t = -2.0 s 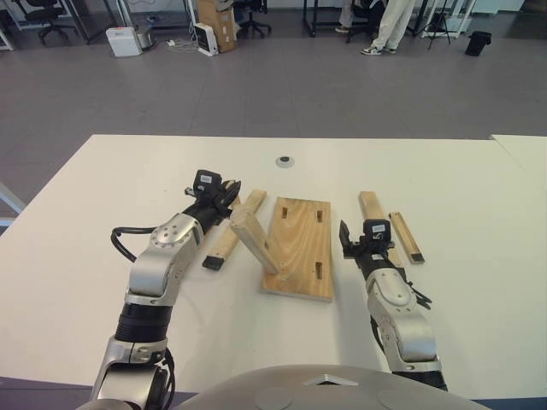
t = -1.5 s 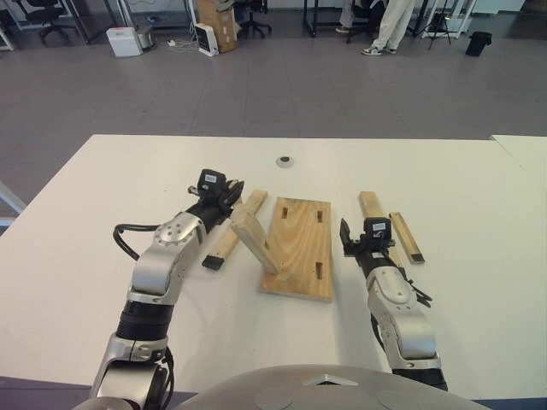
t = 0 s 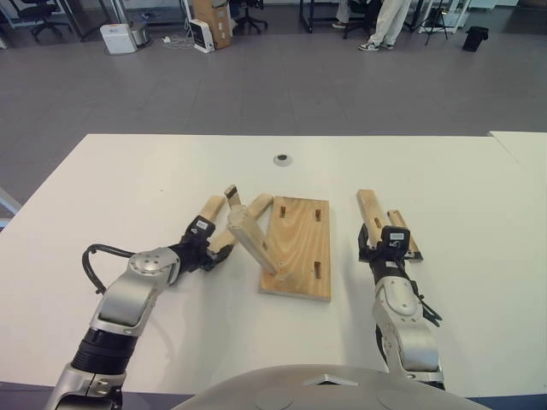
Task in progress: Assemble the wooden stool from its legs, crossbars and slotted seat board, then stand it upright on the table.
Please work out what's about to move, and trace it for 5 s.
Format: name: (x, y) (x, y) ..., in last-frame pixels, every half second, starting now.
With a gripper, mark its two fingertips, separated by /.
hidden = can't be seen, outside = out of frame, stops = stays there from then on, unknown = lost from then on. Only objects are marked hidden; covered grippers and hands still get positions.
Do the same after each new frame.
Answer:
wooden stool leg: (237, 231) (264, 166) (291, 101) (319, 80) (338, 121) (341, 141) (356, 122) (381, 115) (382, 158) (373, 213) (367, 227)
short black-tipped wooden crossbar: (235, 206) (242, 141) (250, 76) (263, 55) (281, 93) (290, 109) (298, 89) (315, 91) (320, 145) (316, 213) (312, 228)
left gripper: (215, 235)/(233, 246) (237, 192)/(250, 200) (259, 149)/(268, 155) (275, 140)/(283, 147) (281, 172)/(292, 186) (283, 184)/(294, 199) (292, 170)/(305, 185) (274, 169)/(285, 178) (250, 189)/(261, 195) (240, 210)/(255, 218) (242, 216)/(260, 224)
right gripper: (364, 223)/(403, 227) (347, 178)/(375, 183) (331, 134)/(346, 138) (341, 85)/(339, 105) (372, 61)/(354, 95) (370, 78)/(358, 95) (387, 57)/(381, 69) (412, 47)/(408, 51) (402, 106)/(401, 97) (375, 185)/(377, 165) (366, 206)/(369, 184)

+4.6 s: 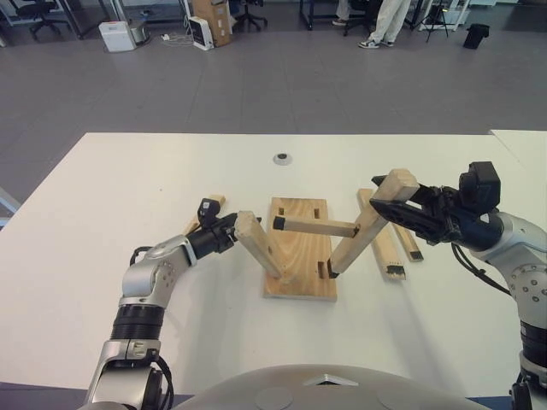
slotted wooden seat board: (300, 248) (300, 248) (300, 248) (300, 248) (299, 240) (296, 241) (296, 241) (297, 241) (301, 242) (309, 243) (313, 243)
wooden stool leg: (259, 246) (259, 246) (259, 246) (260, 246) (262, 237) (260, 238) (260, 238) (261, 239) (266, 242) (278, 243) (283, 243)
wooden stool leg: (371, 224) (366, 228) (361, 231) (367, 236) (362, 234) (357, 233) (357, 232) (357, 230) (364, 231) (377, 232) (382, 232)
short black-tipped wooden crossbar: (315, 226) (312, 229) (308, 231) (314, 234) (312, 234) (308, 235) (308, 234) (308, 231) (314, 234) (326, 236) (331, 235)
wooden stool leg: (380, 234) (380, 234) (380, 234) (380, 234) (380, 234) (378, 234) (378, 234) (379, 234) (377, 240) (381, 246) (382, 247)
left gripper: (238, 214)/(254, 222) (243, 216)/(262, 225) (248, 218)/(269, 227) (251, 223)/(271, 232) (259, 229)/(272, 243) (258, 231)/(271, 245) (258, 231)/(271, 245) (260, 231)/(273, 245) (266, 233)/(280, 246) (280, 234)/(290, 250) (278, 233)/(291, 248)
right gripper: (369, 201)/(372, 179) (366, 208)/(369, 185) (362, 214)/(366, 191) (370, 219)/(373, 196) (364, 225)/(368, 201) (358, 226)/(359, 202) (351, 235)/(350, 211) (345, 241)/(348, 217) (350, 265)/(357, 239) (393, 168)/(402, 136) (345, 209)/(338, 172)

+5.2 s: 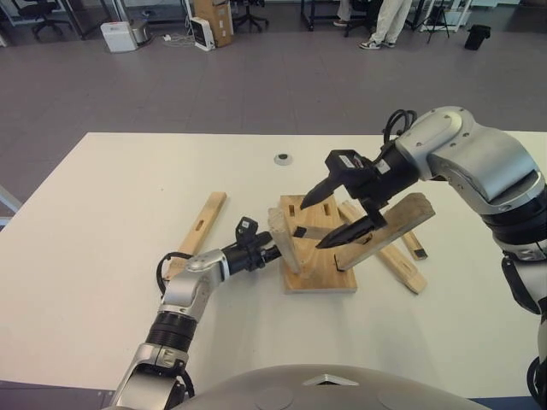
wooden stool leg: (285, 243) (285, 246) (287, 255) (287, 253) stops
wooden stool leg: (383, 232) (385, 236) (391, 243) (392, 248) (391, 249) (387, 247) (383, 240) (381, 237) (382, 237) (384, 239) (389, 247)
short black-tipped wooden crossbar: (332, 235) (334, 240) (336, 248) (338, 251) (337, 252) (334, 249) (331, 244) (330, 240) (331, 241) (332, 242) (335, 250)
wooden stool leg: (196, 235) (196, 235) (203, 231) (213, 219) stops
left gripper: (275, 233)/(291, 246) (273, 233)/(289, 246) (282, 231)/(296, 243) (288, 215)/(299, 236) (288, 208)/(300, 232) stops
right gripper: (315, 247)/(300, 208) (318, 272)/(303, 231) (321, 283)/(301, 238) (326, 288)/(305, 242) (346, 238)/(329, 187) (397, 237)/(373, 180) (400, 206)/(393, 158) (375, 204)/(373, 162) (306, 244)/(294, 204) (301, 261)/(292, 224) (320, 289)/(303, 242)

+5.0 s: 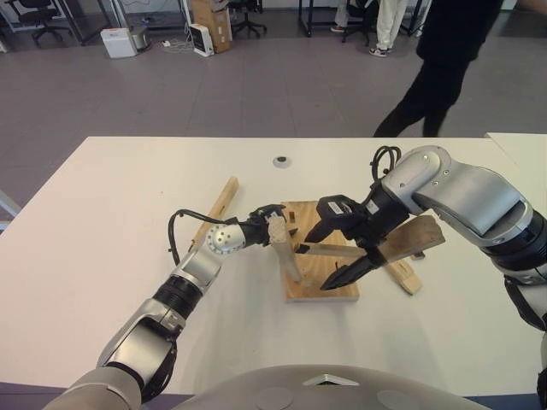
slotted wooden seat board: (316, 250) (317, 250) (318, 250) (318, 249) (318, 249) (318, 249) (318, 249) (319, 248) (295, 244) stops
wooden stool leg: (285, 250) (285, 250) (286, 249) (286, 249) (286, 249) (286, 249) (286, 249) (290, 246) (267, 244) stops
wooden stool leg: (389, 247) (390, 247) (390, 247) (391, 247) (391, 247) (391, 247) (392, 247) (391, 243) (361, 228) stops
short black-tipped wooden crossbar: (335, 250) (337, 248) (339, 245) (339, 245) (338, 247) (337, 249) (337, 252) (339, 250) (313, 241) stops
left gripper: (286, 207)/(298, 229) (286, 206)/(299, 229) (286, 206)/(299, 228) (285, 207)/(298, 228) (283, 208)/(297, 229) (281, 209)/(296, 229) (284, 205)/(301, 224) (288, 200)/(304, 218) (266, 198)/(280, 217) (254, 195)/(268, 220) (224, 153)/(250, 174)
right gripper: (320, 289)/(303, 242) (310, 209)/(312, 163) (301, 130)/(321, 84) (300, 125)/(326, 80) (305, 168)/(327, 125) (309, 212)/(329, 171) (306, 232)/(317, 192) (303, 221)/(313, 178) (386, 226)/(402, 205) (379, 229)/(398, 217) (373, 223)/(391, 214)

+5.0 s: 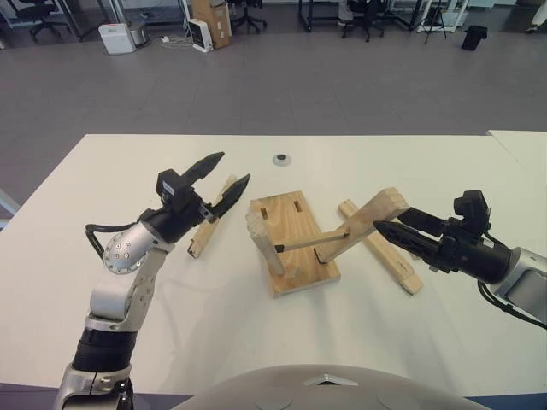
slotted wooden seat board: (291, 242) (296, 249) (299, 240) (300, 234) (300, 233) (300, 234) (301, 233) (301, 232) (302, 231) (304, 228) (306, 226)
wooden stool leg: (265, 245) (289, 259) (312, 245) (324, 235) (322, 234) (325, 235) (326, 234) (323, 231) (321, 229) (323, 227) (325, 225)
wooden stool leg: (360, 226) (373, 224) (373, 203) (373, 189) (374, 188) (374, 188) (374, 187) (373, 186) (372, 186) (373, 184) (375, 182)
short black-tipped wooden crossbar: (312, 241) (329, 245) (340, 229) (345, 218) (344, 216) (345, 216) (346, 215) (345, 214) (344, 212) (345, 209) (347, 207)
left gripper: (224, 153)/(250, 174) (240, 230)/(263, 257) (274, 203)/(300, 235) (277, 182)/(300, 215) (275, 194)/(292, 227) (299, 197)/(314, 232) (305, 187)/(320, 223) (302, 179)/(317, 216) (299, 170)/(314, 208) (258, 170)/(277, 194) (223, 176)/(243, 192)
right gripper: (373, 223)/(391, 214) (361, 207)/(379, 200) (353, 193)/(372, 184) (344, 187)/(363, 176) (339, 191)/(357, 180) (337, 193)/(356, 182) (338, 191)/(356, 179) (340, 187)/(358, 175) (342, 182)/(360, 170) (356, 203)/(375, 189) (356, 261)/(373, 238)

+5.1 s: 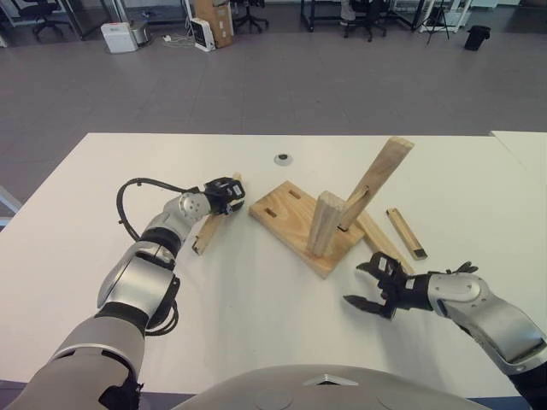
slotted wooden seat board: (306, 226) (303, 218) (302, 246) (300, 243) (299, 241) (301, 243) (301, 243) (306, 243) (299, 243) stops
wooden stool leg: (325, 225) (345, 208) (364, 188) (349, 177) (336, 168) (327, 166) (327, 166) (329, 166) (315, 163) stops
wooden stool leg: (375, 183) (364, 162) (301, 161) (283, 163) (267, 165) (260, 170) (260, 170) (262, 173) (249, 175) stops
short black-tipped wooden crossbar: (347, 207) (353, 185) (331, 179) (316, 174) (302, 171) (295, 172) (295, 172) (297, 173) (283, 173) stops
wooden stool leg: (382, 246) (379, 242) (385, 242) (385, 241) (384, 240) (385, 240) (389, 239) (388, 241) (360, 249) (357, 247) (354, 244)
left gripper: (227, 181)/(244, 202) (250, 185)/(255, 210) (302, 286)/(290, 319) (285, 252)/(276, 281) (270, 225)/(265, 251) (268, 225)/(265, 253) (269, 225)/(268, 252) (276, 231)/(274, 258) (268, 228)/(267, 255) (270, 230)/(269, 258) (272, 233)/(272, 260)
right gripper: (344, 297)/(356, 267) (344, 258)/(362, 233) (348, 235)/(365, 214) (338, 242)/(355, 219) (336, 245)/(353, 221) (361, 234)/(384, 215) (377, 248)/(400, 232) (379, 254)/(401, 237) (358, 253)/(374, 251) (356, 253)/(375, 246) (354, 254)/(375, 241)

